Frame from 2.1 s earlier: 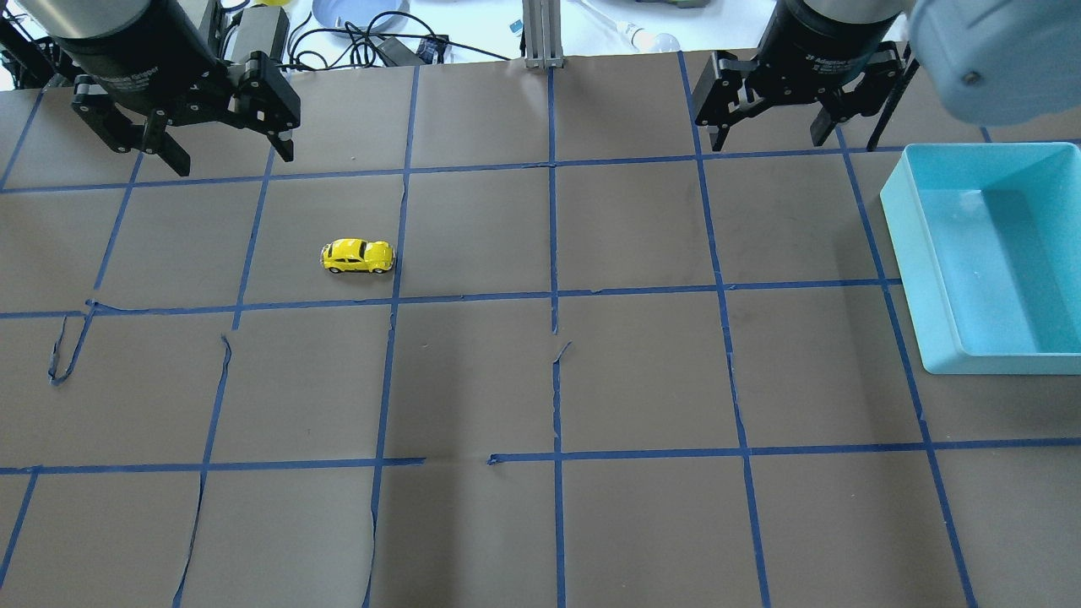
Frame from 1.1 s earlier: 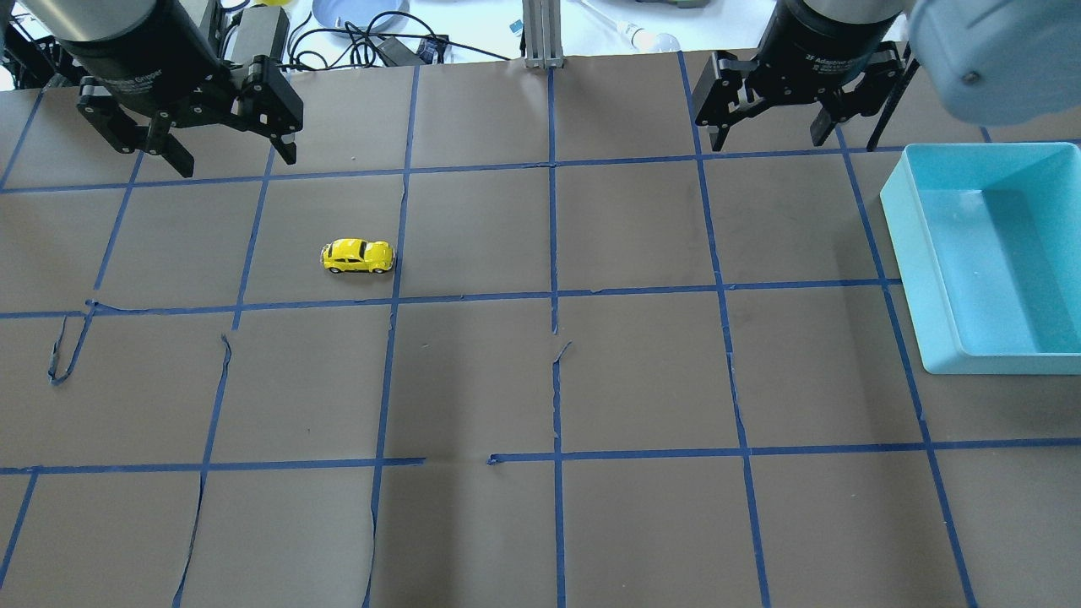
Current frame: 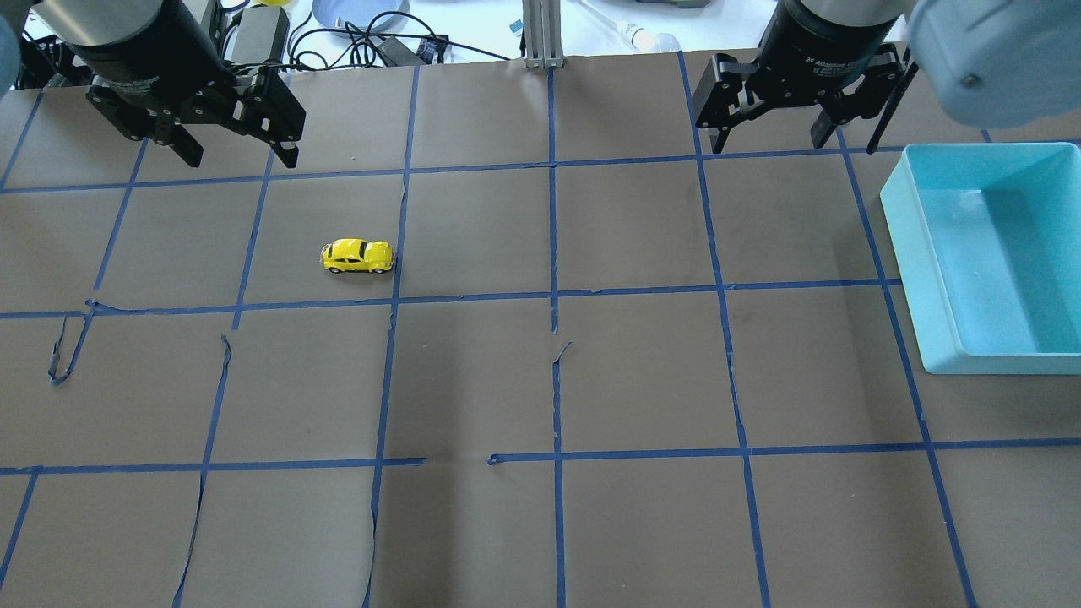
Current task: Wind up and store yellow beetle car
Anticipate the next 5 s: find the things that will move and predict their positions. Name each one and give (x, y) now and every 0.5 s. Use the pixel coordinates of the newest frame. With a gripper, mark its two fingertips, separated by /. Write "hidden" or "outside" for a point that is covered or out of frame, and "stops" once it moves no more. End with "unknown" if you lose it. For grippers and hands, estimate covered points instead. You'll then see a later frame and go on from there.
robot's left gripper: (206, 160)/(293, 159) (208, 162)/(298, 160) (210, 162)/(300, 160) (225, 174)/(308, 180) (291, 192)/(350, 216) (321, 206)/(354, 244) (328, 200)/(339, 250) (346, 220)/(343, 271) (356, 224)/(352, 275) stops

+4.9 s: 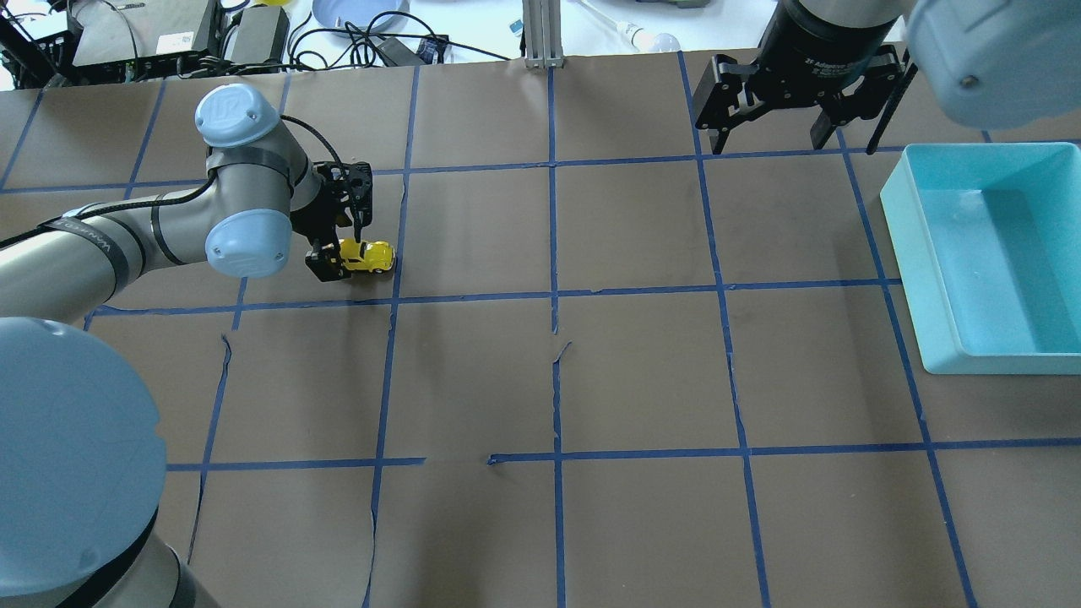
yellow toy beetle car: (358, 255) (358, 255) (358, 255) (357, 254) (357, 253) (353, 255) (335, 255) (325, 255) (311, 256) (287, 258) (263, 261)
robot's left gripper: (348, 229)/(347, 276) (352, 231)/(353, 278) (357, 235)/(358, 276) (359, 238)/(360, 274) (358, 245)/(358, 268) (354, 245)/(354, 269) (334, 244)/(333, 268) (327, 246)/(326, 270) (312, 247)/(311, 271) (284, 249)/(283, 273) (260, 253)/(258, 277)

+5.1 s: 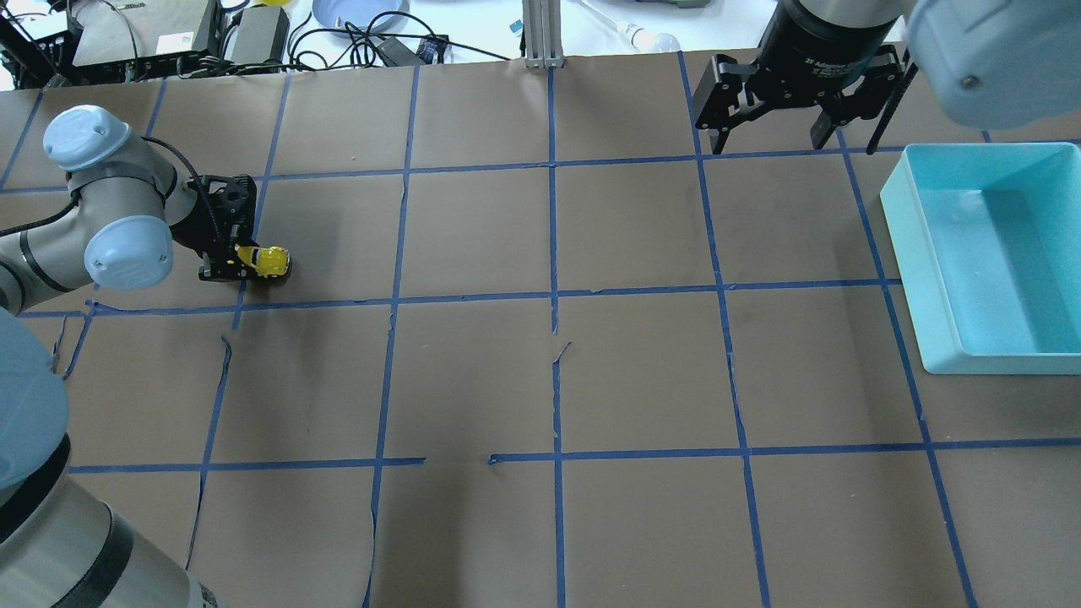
yellow toy beetle car: (257, 262) (258, 262) (258, 262) (259, 262) (260, 262) (260, 262) (267, 262) (273, 262) (315, 259) (480, 244) (644, 230)
robot's left gripper: (257, 254)/(255, 277) (254, 252)/(252, 278) (254, 252)/(252, 277) (258, 252)/(256, 276) (256, 248)/(254, 281) (243, 238)/(240, 287) (196, 255)/(195, 303) (210, 268)/(209, 315) (238, 267)/(238, 313) (249, 255)/(249, 302) (249, 245)/(251, 292)

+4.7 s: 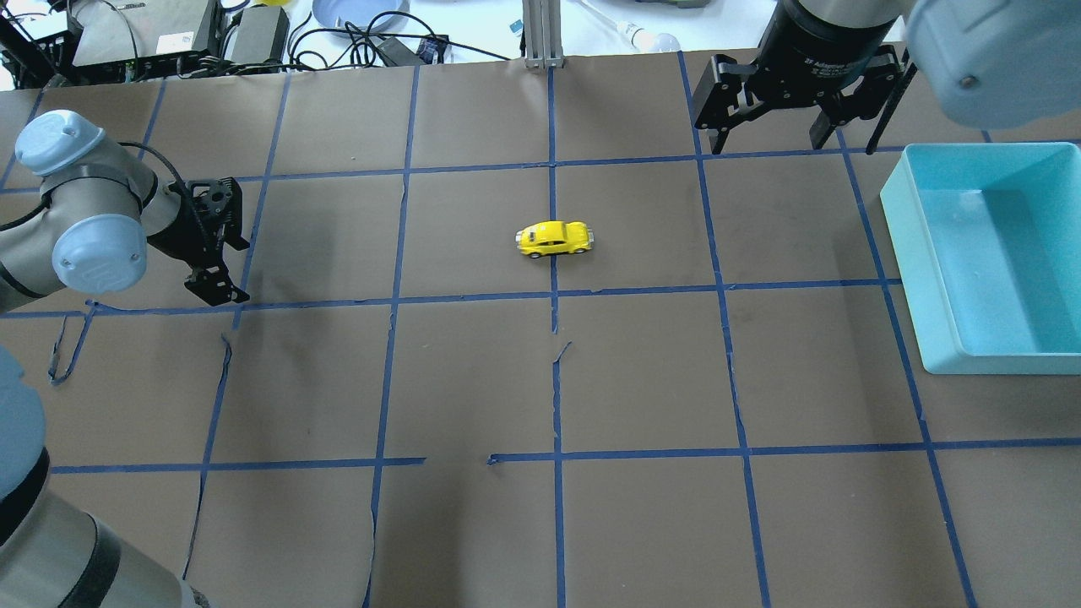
yellow toy beetle car: (554, 238) (716, 224) (827, 214) (834, 213) (842, 211) stops
robot's left gripper: (248, 252)/(248, 300) (255, 237)/(261, 284) (281, 218)/(298, 264) (267, 198)/(304, 240) (212, 186)/(277, 208) (224, 187)/(306, 203) (245, 191)/(329, 200) (257, 191)/(341, 199) stops
robot's right gripper: (718, 145)/(810, 141) (718, 146)/(810, 141) (718, 146)/(810, 141) (723, 145)/(815, 140) (777, 154)/(854, 128) (849, 187)/(881, 135) (877, 204)/(874, 148) (878, 224)/(870, 171) (873, 227)/(858, 176) (862, 227)/(846, 176) (852, 230)/(837, 183)

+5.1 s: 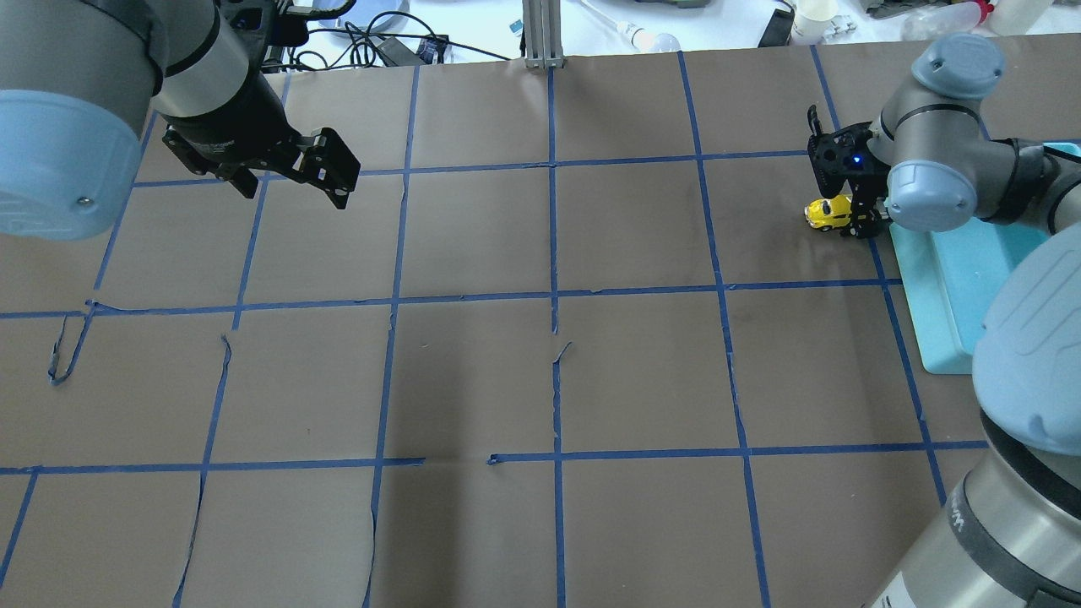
yellow toy beetle car: (843, 211) (841, 211) (839, 191) (854, 159) (914, 188) (977, 221) (1009, 253) (1001, 275) (987, 283) stops
robot's right gripper: (850, 230)/(836, 186) (844, 221)/(837, 197) (842, 203)/(836, 178) (858, 171)/(852, 144) (940, 177)/(934, 148) (1015, 214)/(1011, 187) (1020, 266)/(1014, 239) (1010, 288)/(1003, 261) (1014, 295)/(1002, 250) (1033, 255)/(1024, 194) (1068, 206)/(1061, 137)

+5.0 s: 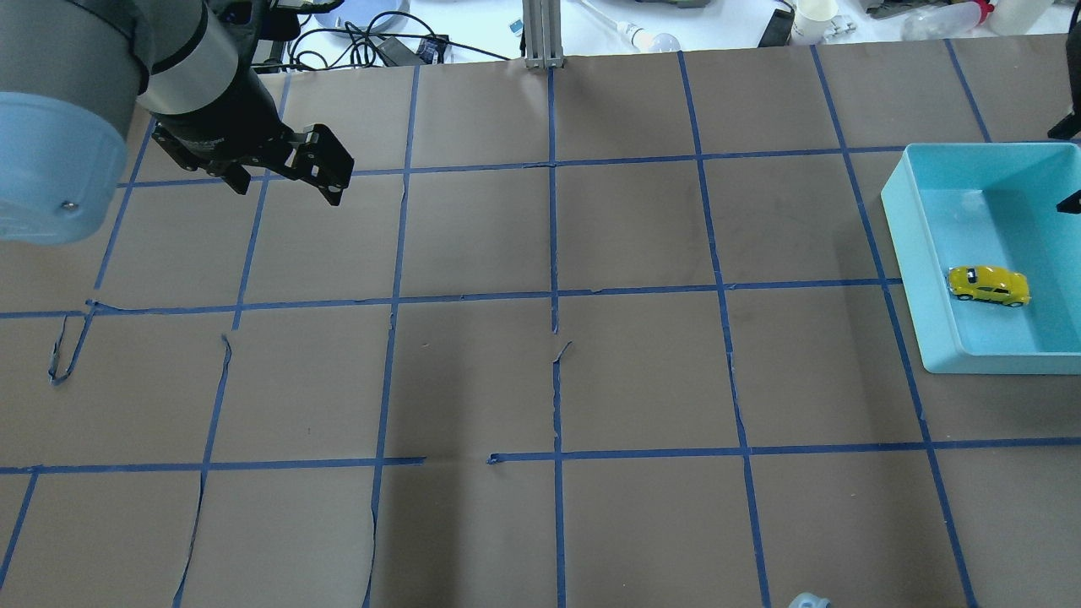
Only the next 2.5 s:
robot's right gripper: (1068, 206)/(1061, 137) (1003, 195)/(1014, 125) (829, 200)/(878, 139) (721, 195)/(801, 157) (720, 172)/(811, 156) (722, 155)/(816, 141)

